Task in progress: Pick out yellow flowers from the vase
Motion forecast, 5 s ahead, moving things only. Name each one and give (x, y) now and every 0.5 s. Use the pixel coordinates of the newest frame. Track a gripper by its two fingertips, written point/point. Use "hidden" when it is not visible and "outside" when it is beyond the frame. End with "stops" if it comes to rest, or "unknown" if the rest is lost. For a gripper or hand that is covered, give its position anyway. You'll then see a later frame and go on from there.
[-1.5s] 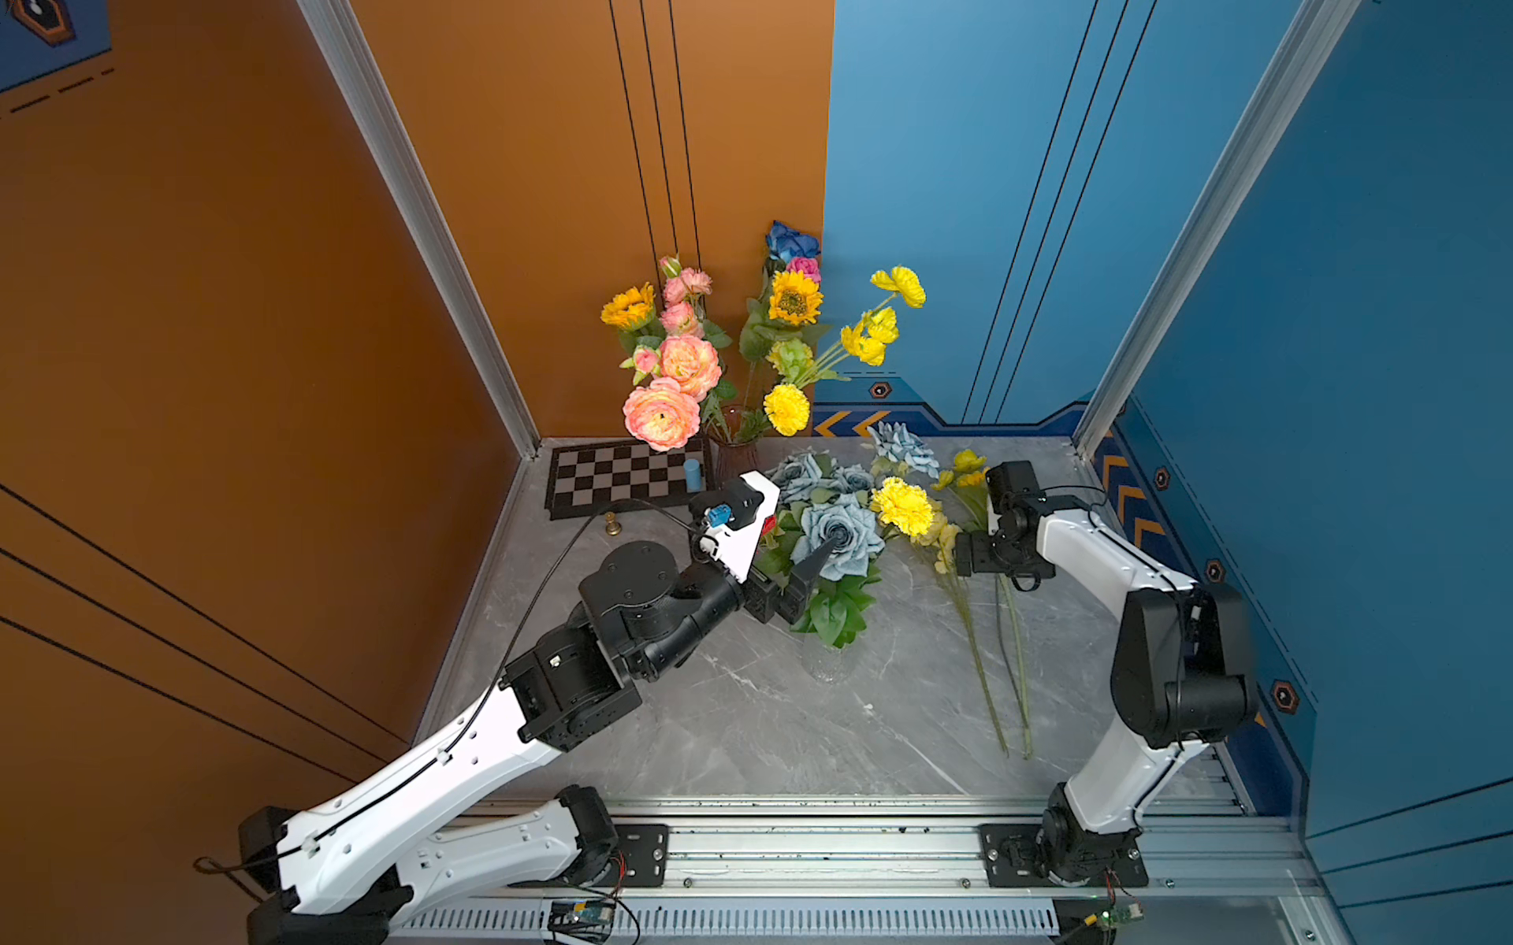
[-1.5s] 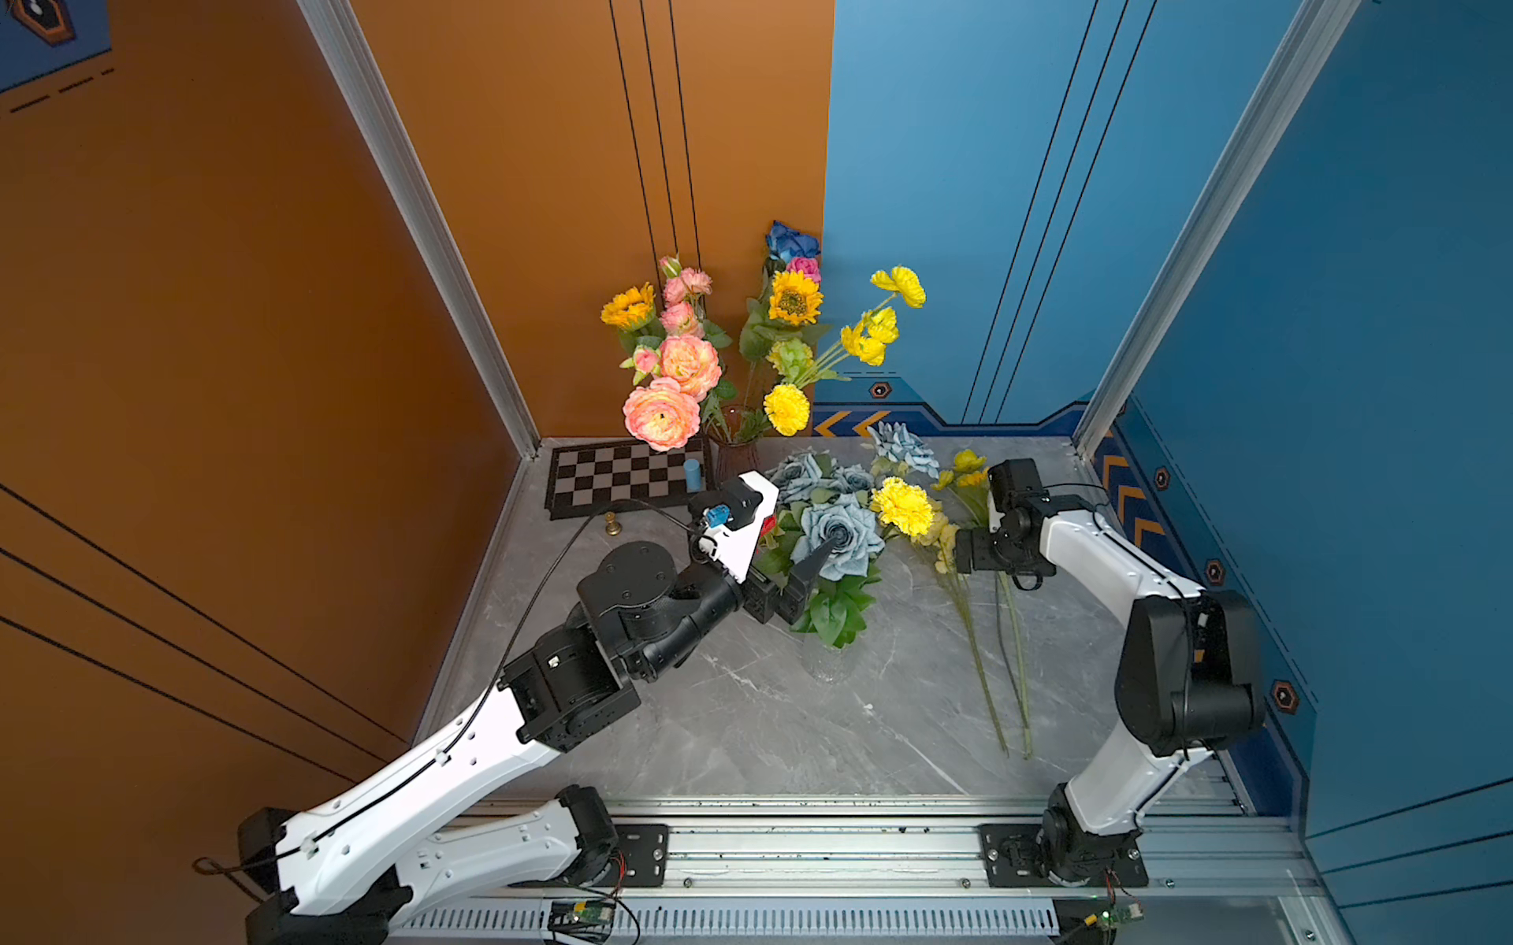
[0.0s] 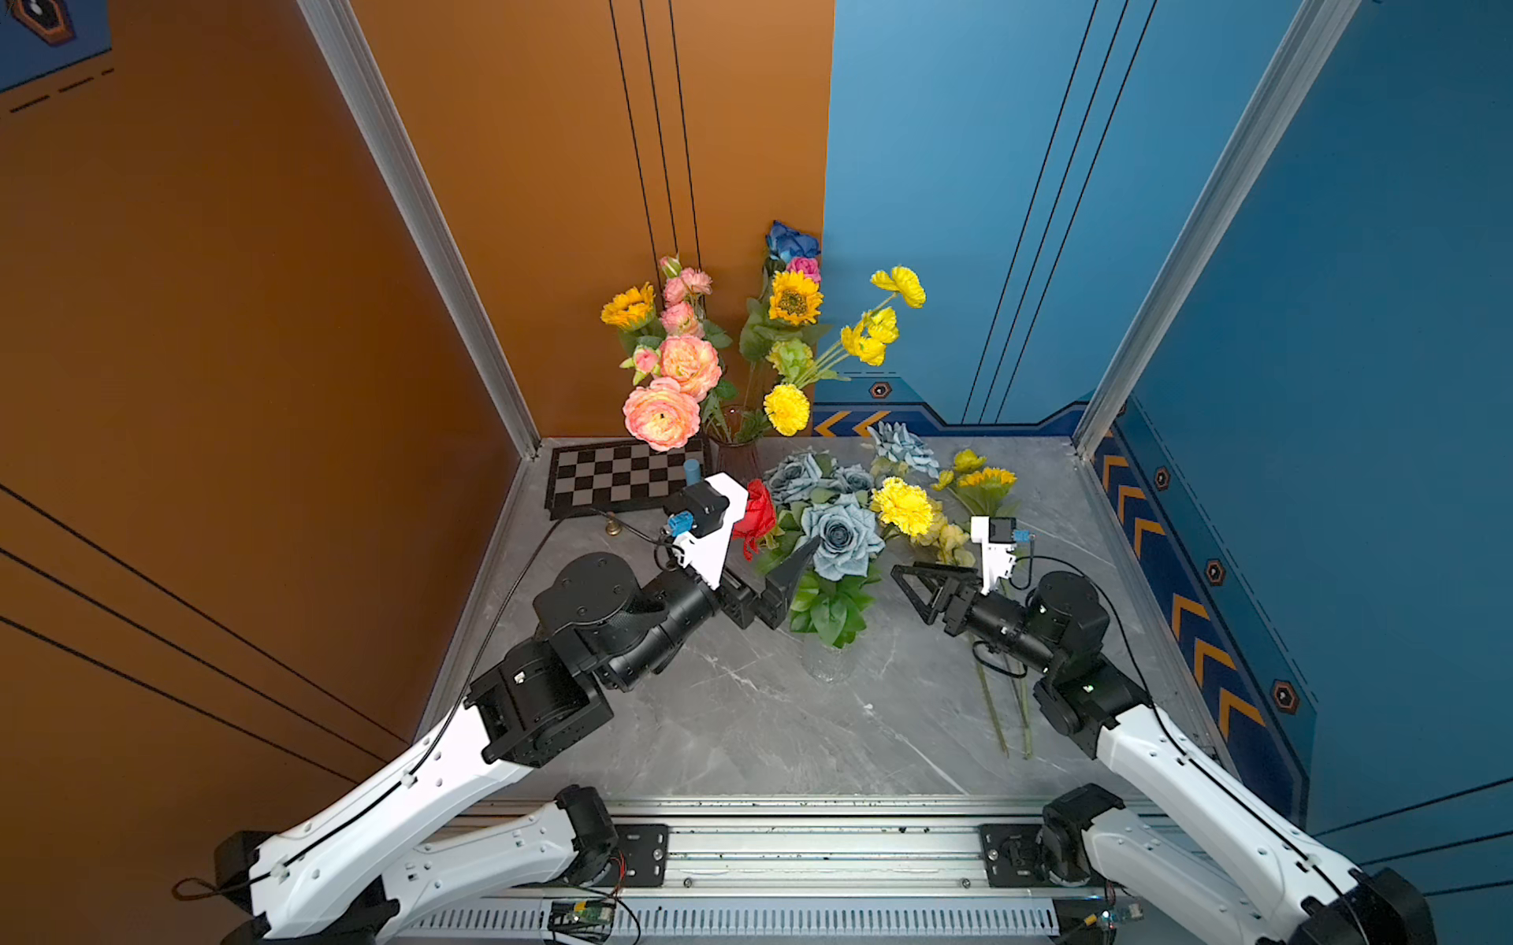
yellow carnation: (891, 529) (892, 526) (893, 524) (899, 520) (920, 511) (945, 503) (981, 476) (1018, 445) (1054, 409) (1046, 402) (1038, 395)
robot's left gripper: (747, 484)/(817, 540) (747, 484)/(817, 540) (750, 485)/(820, 541) (751, 486)/(821, 542) (756, 488)/(824, 546) (760, 491)/(828, 550) (763, 492)/(831, 554) (772, 497)/(837, 565) (853, 513)/(904, 595) (903, 530)/(938, 587) (913, 549)/(924, 567)
robot's right gripper: (893, 571)/(913, 568) (865, 566)/(882, 561) (861, 565)/(868, 563) (872, 556)/(874, 555) (903, 549)/(904, 549) (931, 528)/(933, 527) (985, 491)/(987, 490) (1011, 480)/(1013, 480) (1011, 456)/(1012, 456) (999, 445)/(1000, 444) (993, 446)/(993, 445)

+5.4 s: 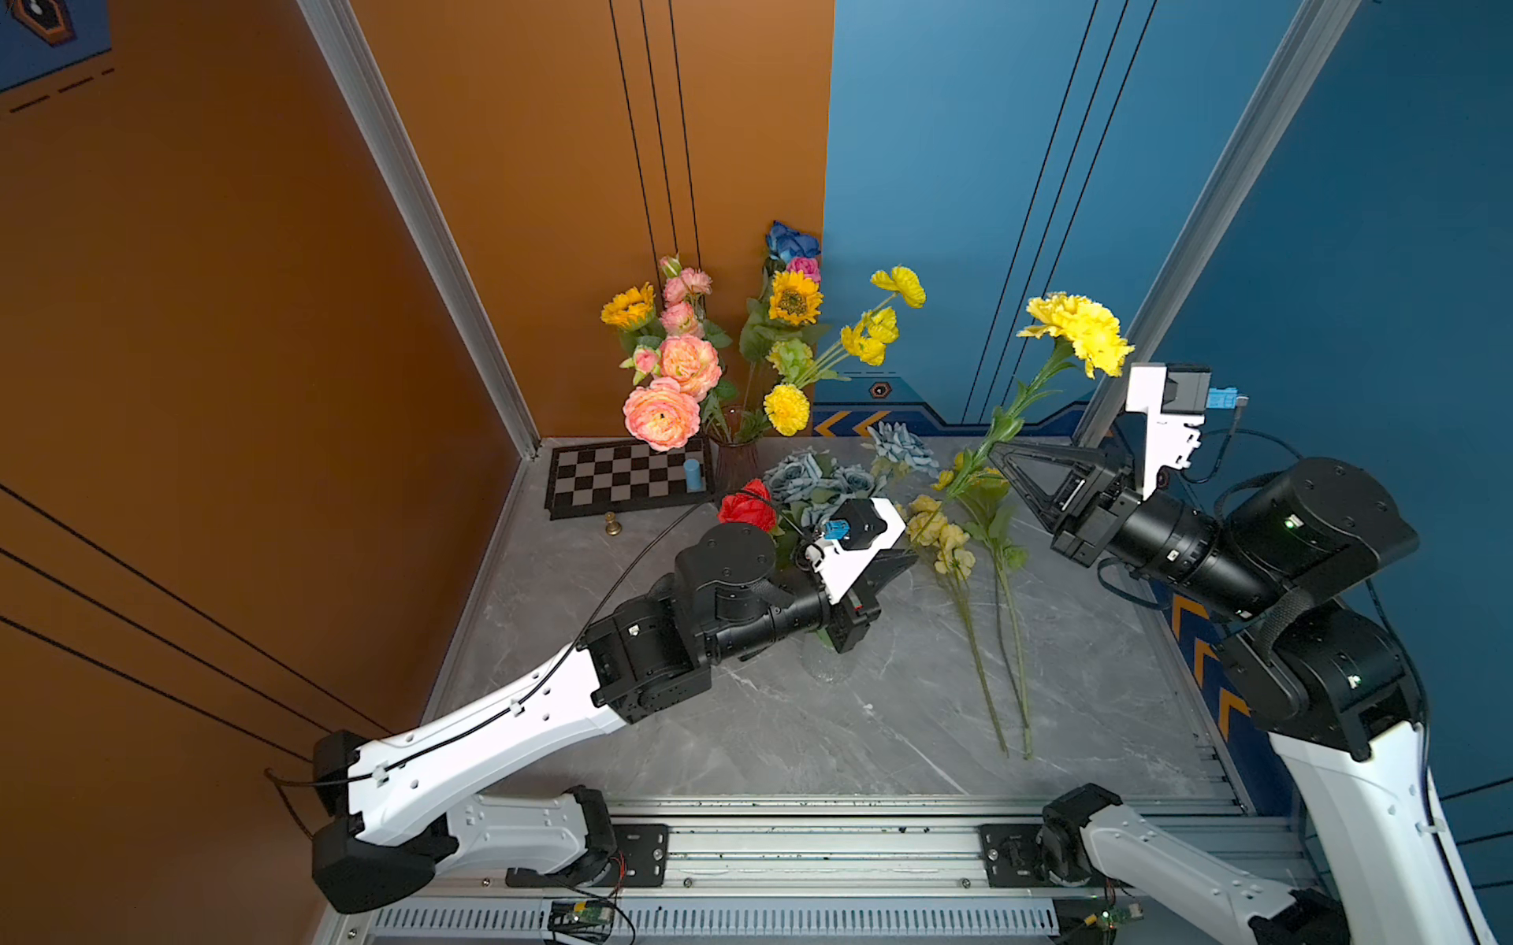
yellow carnation: (1031, 392) (1050, 409) (1050, 406) (1036, 399) (1053, 378) (1132, 323) (1042, 403) (982, 485) (972, 522) (974, 535) (973, 540)
robot's left gripper: (913, 556)/(915, 559) (907, 551)/(908, 554) (905, 547)/(907, 550) (900, 549)/(902, 552) (870, 513)/(925, 590) (841, 492)/(904, 565) (800, 472)/(869, 548) (787, 471)/(857, 548) (804, 490)/(866, 574) (844, 539)/(894, 631) (879, 567)/(927, 660)
robot's right gripper: (990, 448)/(990, 447) (979, 475)/(992, 459) (920, 525)/(936, 506) (895, 511)/(899, 506) (914, 493)/(915, 492) (1015, 441)/(1017, 441) (1010, 506)/(1012, 506) (991, 570)/(994, 570) (987, 594)/(989, 594) (968, 603)/(1003, 603) (955, 579)/(1015, 585)

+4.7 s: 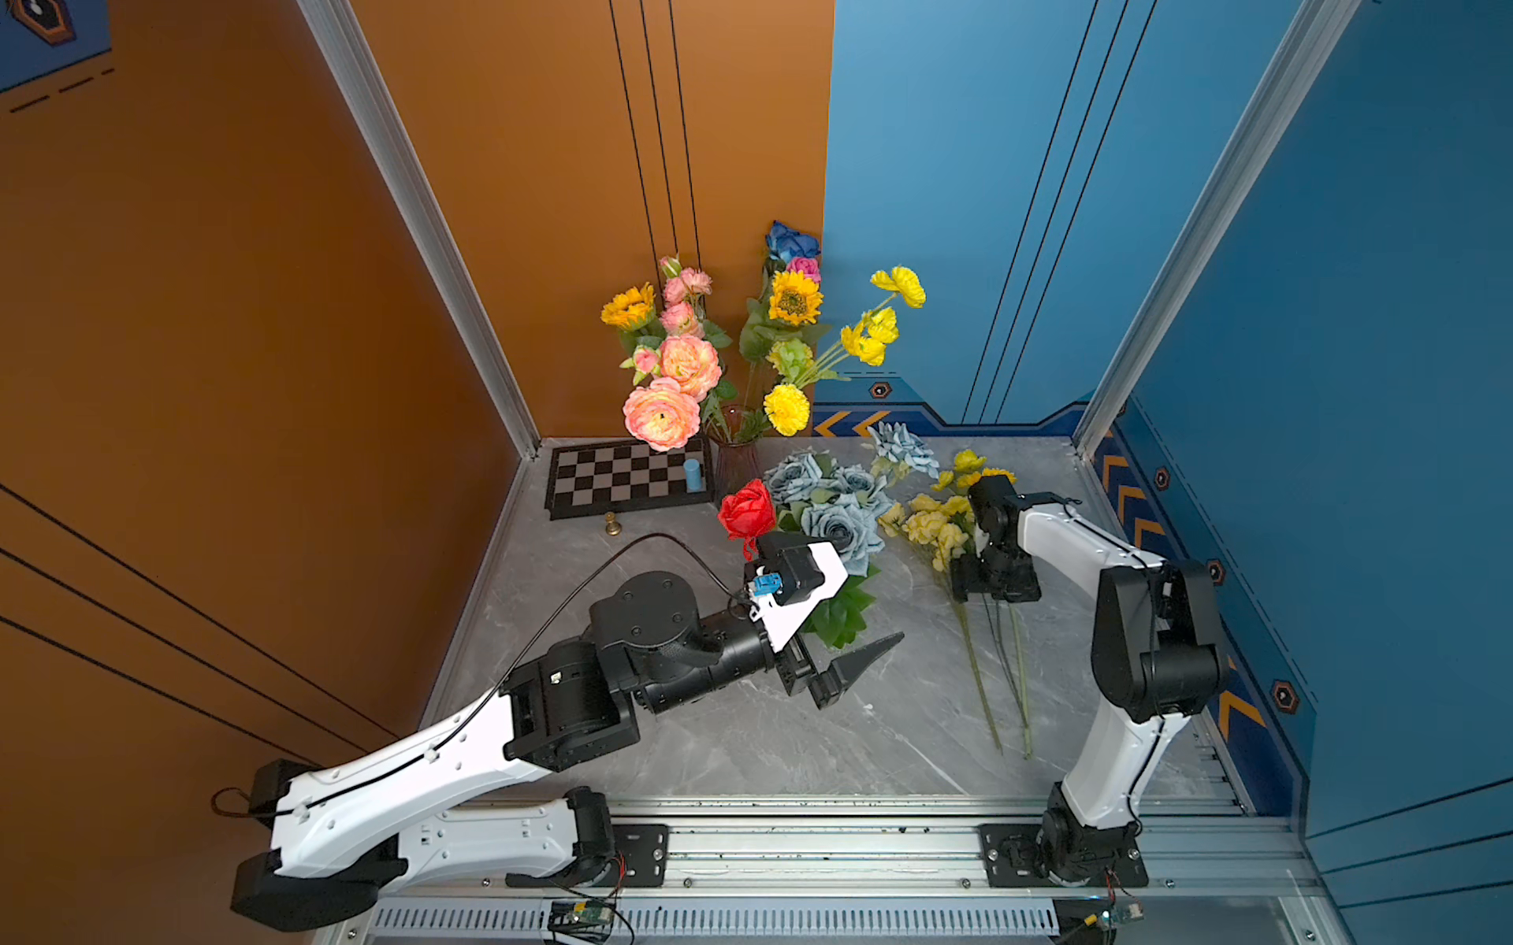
glass vase with blue and red roses: (827, 548) (827, 548) (827, 548) (827, 548) (827, 548) (822, 548) (805, 550) (770, 549) (726, 544) (684, 538) (652, 530)
robot's left gripper: (849, 544)/(900, 636) (884, 574)/(932, 670) (834, 615)/(888, 694) (757, 634)/(820, 681) (758, 650)/(821, 677) (780, 656)/(837, 685) (780, 638)/(835, 663) (749, 638)/(804, 655) (715, 639)/(769, 647) (686, 640)/(739, 636) (656, 636)/(708, 623)
robot's right gripper: (960, 600)/(1010, 601) (940, 580)/(999, 590) (895, 602)/(938, 618) (878, 597)/(915, 615) (873, 613)/(911, 634) (863, 619)/(900, 643) (845, 617)/(884, 640) (811, 622)/(852, 643) (775, 617)/(818, 636) (737, 609)/(780, 627) (708, 596)/(751, 614)

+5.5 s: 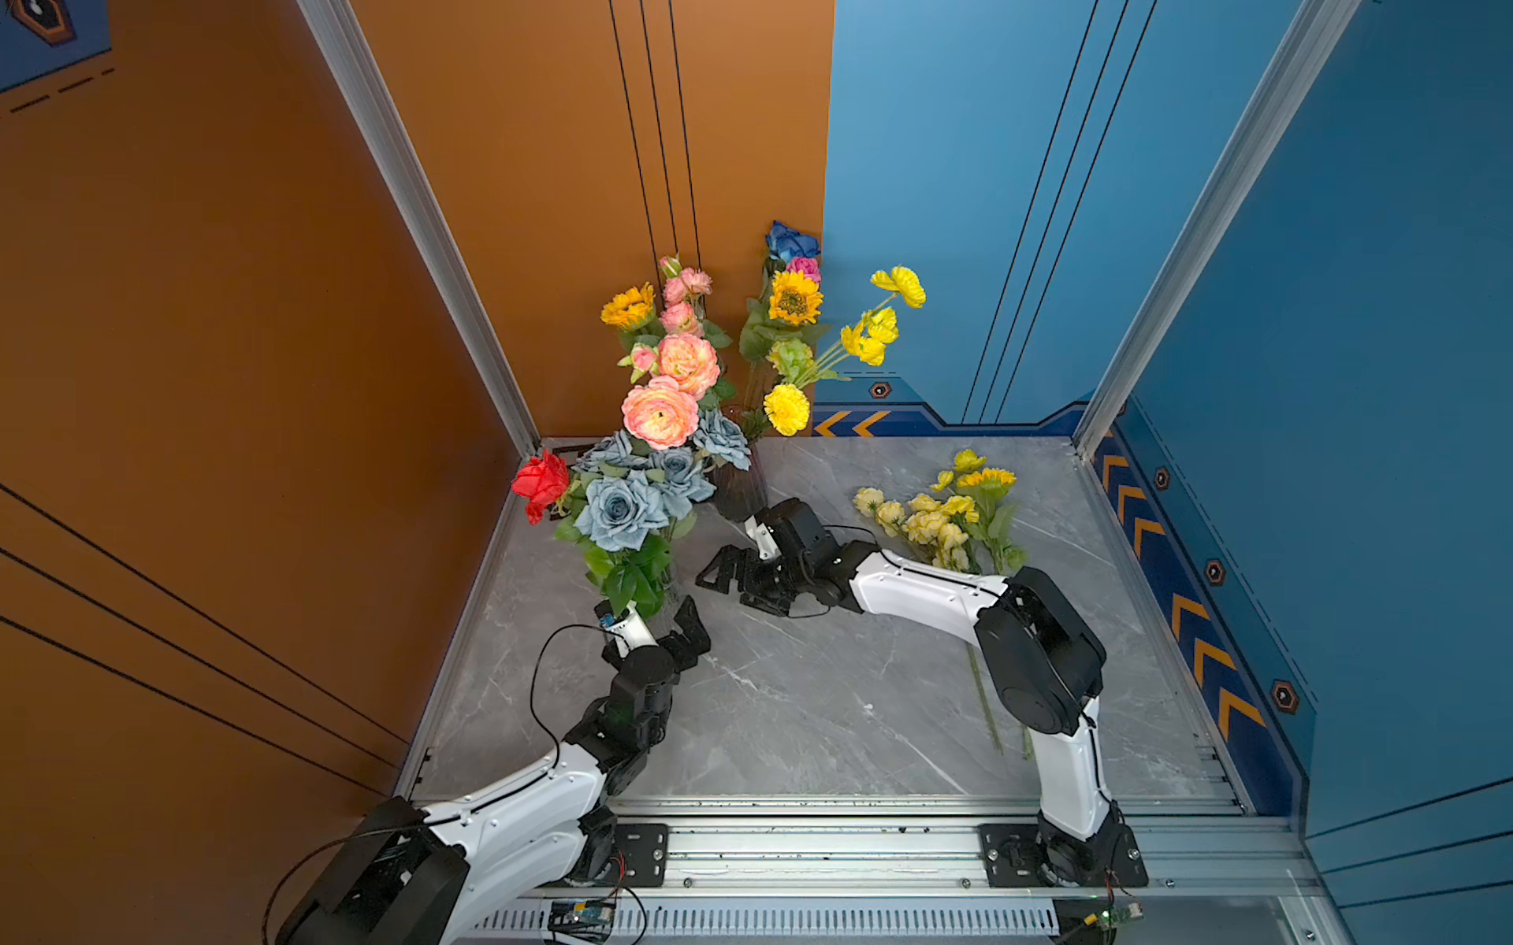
robot's left gripper: (638, 621)/(690, 600) (615, 620)/(665, 592) (639, 613)/(692, 595) (654, 632)/(713, 625) (695, 638)/(758, 653) (744, 599)/(808, 615) (756, 561)/(819, 564) (748, 560)/(810, 559) (730, 569)/(793, 575) (728, 576)/(793, 589) (715, 578)/(781, 591)
robot's right gripper: (699, 580)/(741, 599) (713, 577)/(756, 595) (745, 568)/(790, 581) (770, 556)/(815, 570) (785, 539)/(828, 552) (814, 515)/(851, 536) (803, 466)/(825, 500) (790, 449)/(805, 484) (777, 473)/(804, 494) (762, 437)/(795, 454) (758, 451)/(786, 465)

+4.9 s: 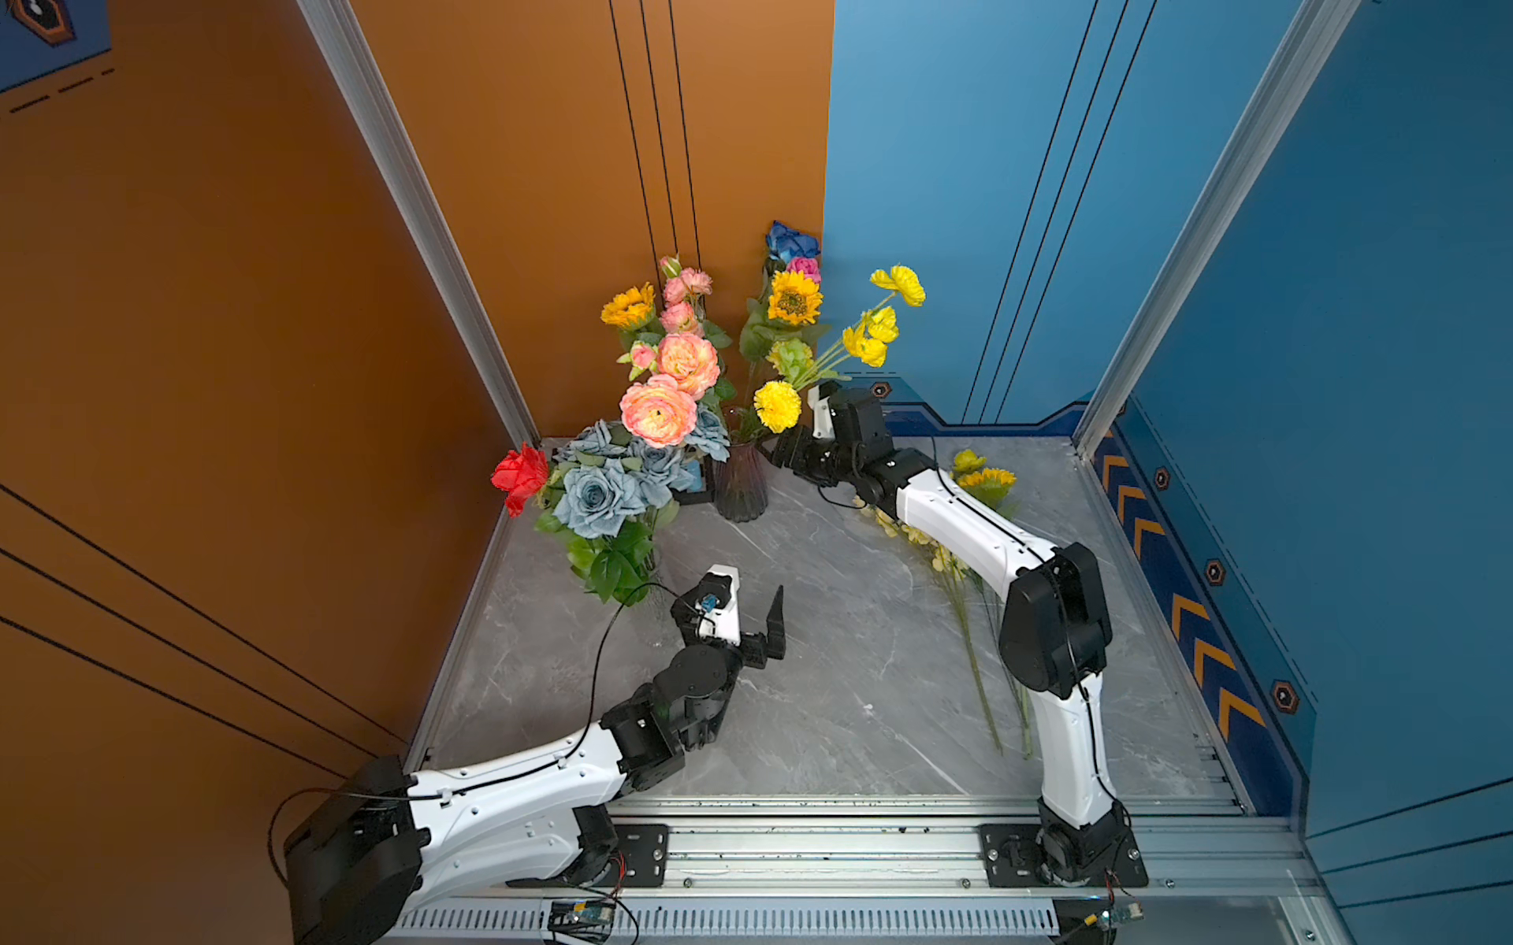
robot's right gripper: (757, 442)/(786, 457) (751, 443)/(778, 456) (741, 441)/(765, 452) (741, 429)/(763, 439) (741, 433)/(758, 441) (747, 433)/(759, 438) stops

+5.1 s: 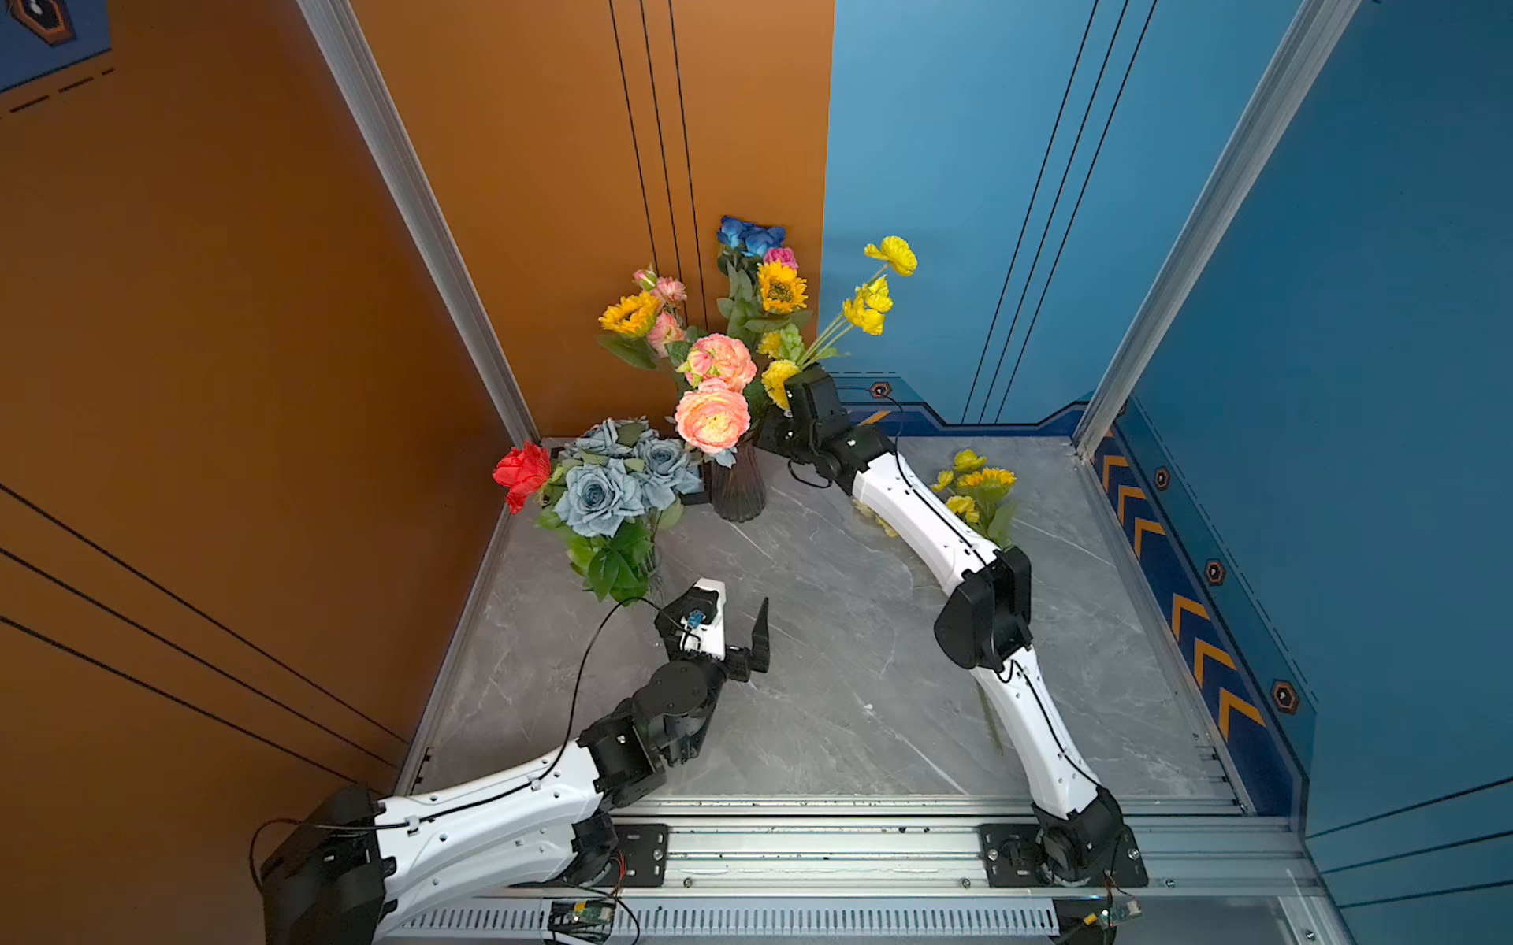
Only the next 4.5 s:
yellow poppy stem: (839, 326) (837, 326) (835, 326) (835, 328) (837, 334) (844, 345) (848, 356) (849, 365) (835, 370) (818, 366)
robot's left gripper: (699, 587)/(766, 602) (701, 587)/(767, 603) (701, 587)/(767, 603) (701, 587)/(767, 603) (723, 589)/(790, 612) (733, 587)/(799, 613) (729, 584)/(796, 608) (722, 580)/(790, 602) stops
robot's right gripper: (759, 426)/(761, 427) (761, 426)/(763, 426) (763, 426)/(764, 426) (767, 428)/(769, 428) (762, 435)/(784, 438) (770, 436)/(797, 438) (768, 447)/(796, 448) (776, 426)/(804, 427) (765, 401)/(789, 403) (753, 410)/(769, 410)

